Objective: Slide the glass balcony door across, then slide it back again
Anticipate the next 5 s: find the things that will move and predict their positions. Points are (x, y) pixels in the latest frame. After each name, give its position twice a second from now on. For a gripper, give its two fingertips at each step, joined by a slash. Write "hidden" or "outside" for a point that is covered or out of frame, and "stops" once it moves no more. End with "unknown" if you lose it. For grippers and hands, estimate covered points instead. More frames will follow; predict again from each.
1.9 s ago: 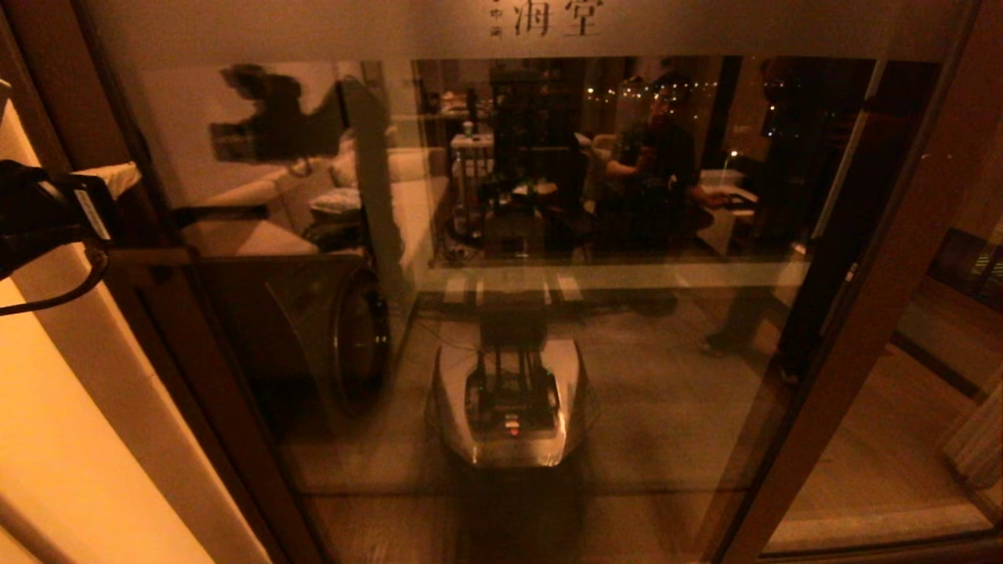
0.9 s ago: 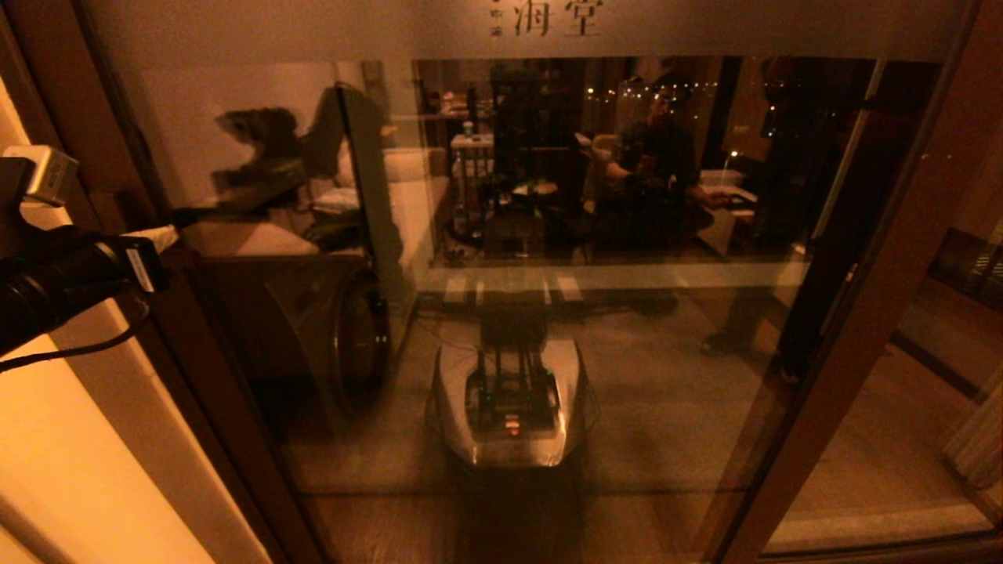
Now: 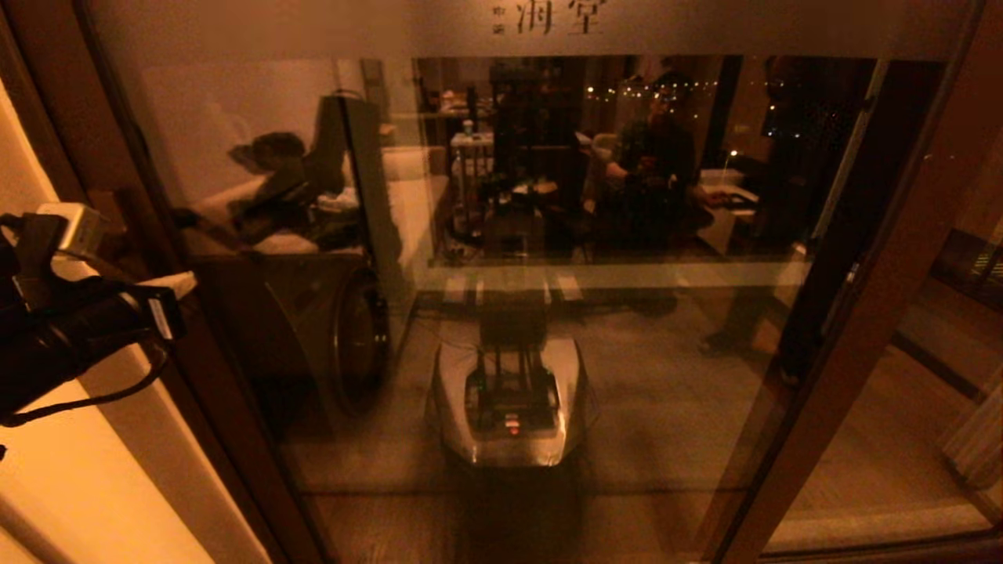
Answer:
robot's left gripper: (197, 263)/(200, 263) (196, 269)/(199, 269) (174, 278)/(177, 278) (166, 284)/(169, 284) (156, 291)/(159, 291) (96, 300)/(99, 300) (76, 271)/(79, 271) (94, 253)/(97, 253) (125, 244)/(128, 244) (138, 244)/(140, 244) (146, 243)/(148, 243)

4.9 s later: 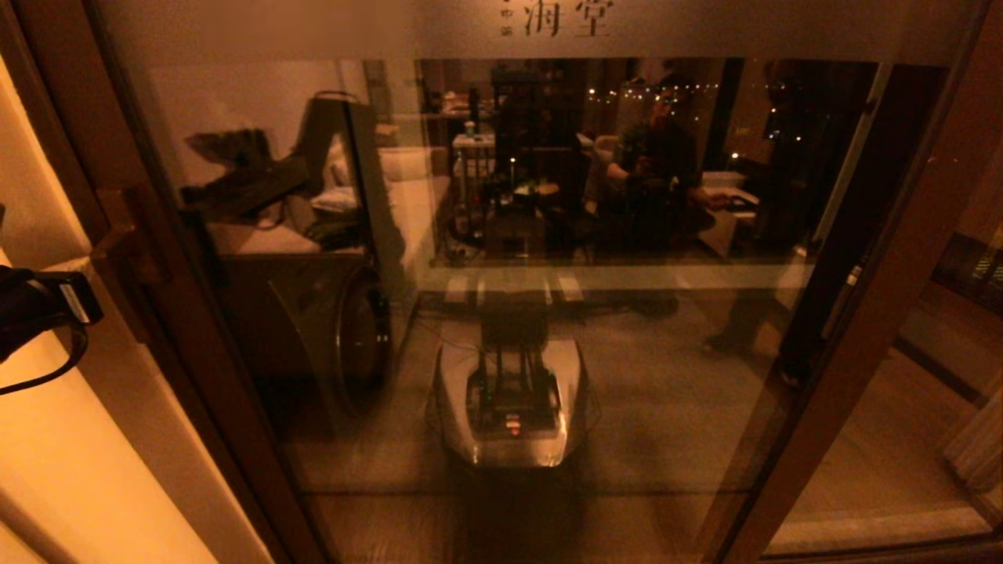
sliding glass door: (525, 258) (528, 258) (544, 259) (575, 262) (598, 265) (602, 266) (605, 266) (619, 267) (636, 269) (647, 270) (655, 271)
robot's left gripper: (145, 243)/(148, 244) (154, 240)/(157, 240) (162, 242)/(165, 242) (160, 239)/(163, 239) (187, 237)/(190, 237) (226, 236)/(229, 236) (242, 237)/(245, 237) (262, 237)/(264, 237) (282, 236)/(285, 237) (307, 237)/(310, 238) (323, 235)/(325, 235)

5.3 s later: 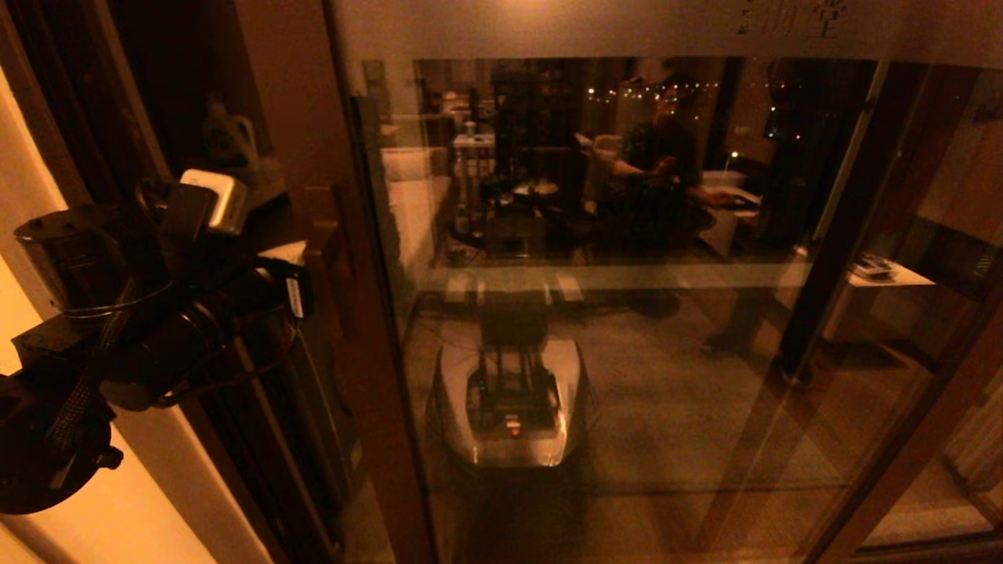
sliding glass door: (660, 271) (671, 272) (679, 273) (690, 274) (704, 275) (714, 277) (722, 278) (736, 280) (752, 282) stops
robot's left gripper: (331, 235)/(333, 236) (346, 235)/(349, 236) (366, 237)/(369, 238) (392, 239)/(394, 240) (415, 241)/(417, 242) (433, 238)/(435, 238) (461, 242)/(464, 243) (491, 255)/(494, 256) (449, 249)/(452, 250) (248, 232)/(251, 232) outside

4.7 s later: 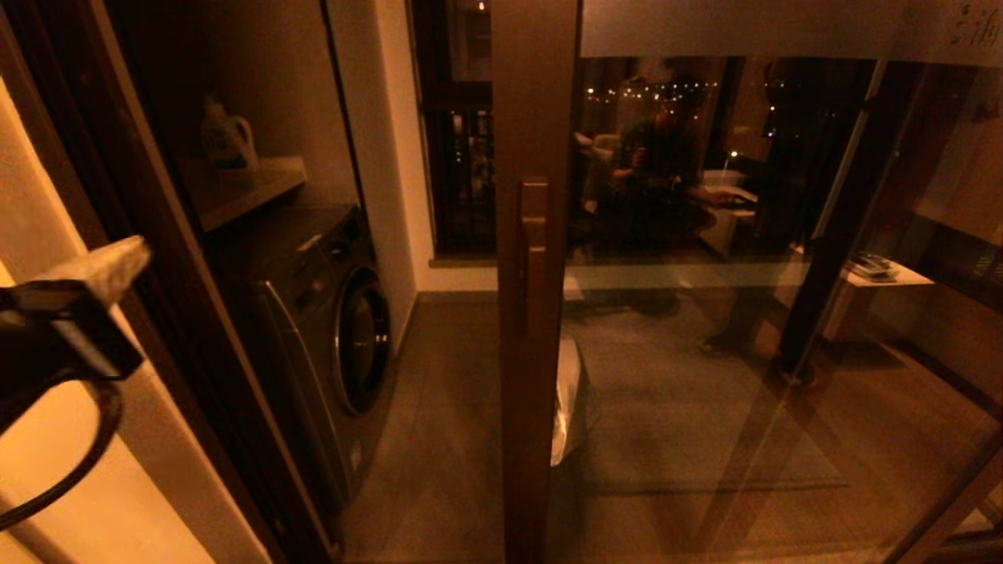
robot's left gripper: (126, 226)/(130, 227) outside outside outside stops
robot's right gripper: outside outside outside outside outside (705, 209)/(708, 209) (558, 254)/(561, 253) (505, 247)/(507, 247) (504, 263)/(507, 263) (526, 257)/(529, 257) (552, 264)/(554, 264)

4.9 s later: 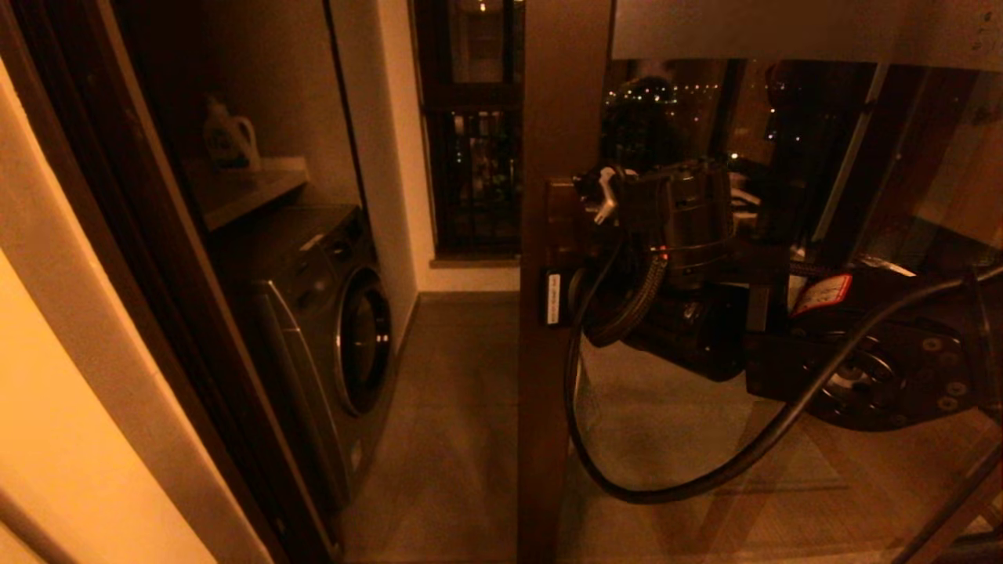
sliding glass door: (771, 284) (788, 285) (804, 287) (820, 290) (833, 292) (845, 294) (863, 299) (877, 304) (882, 305) (890, 309) (901, 313)
robot's right gripper: (548, 262)/(551, 262) (581, 261)/(583, 261) (612, 268)/(615, 268) (643, 263)/(645, 263) (680, 260)/(683, 260) (714, 259)/(717, 259) (750, 254)/(752, 254) (780, 253)/(783, 254) (807, 254)/(809, 254) (834, 257)/(837, 257) (839, 256)/(842, 257)

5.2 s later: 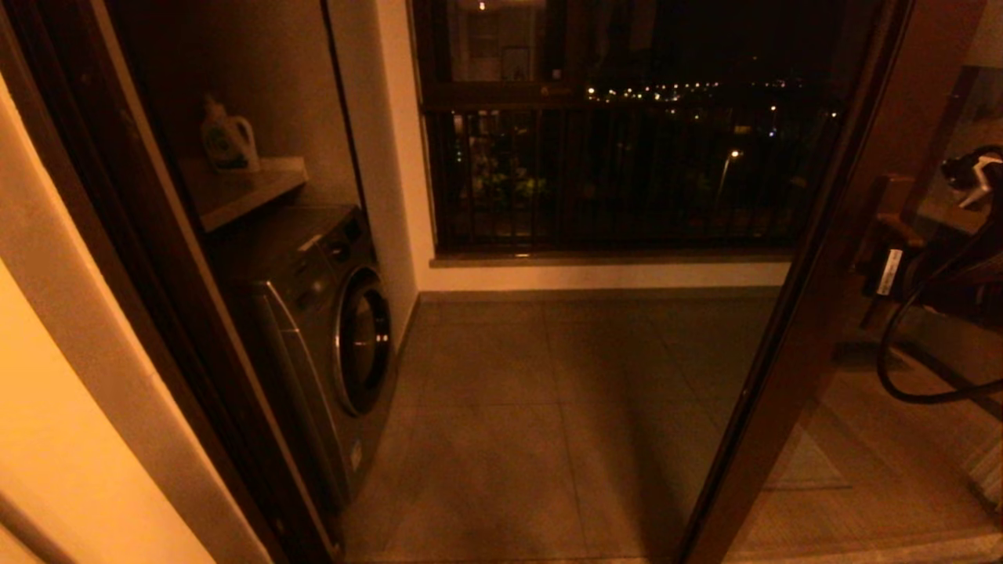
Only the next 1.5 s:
robot's right gripper: (843, 252)/(845, 252) (891, 261)/(894, 261) outside outside

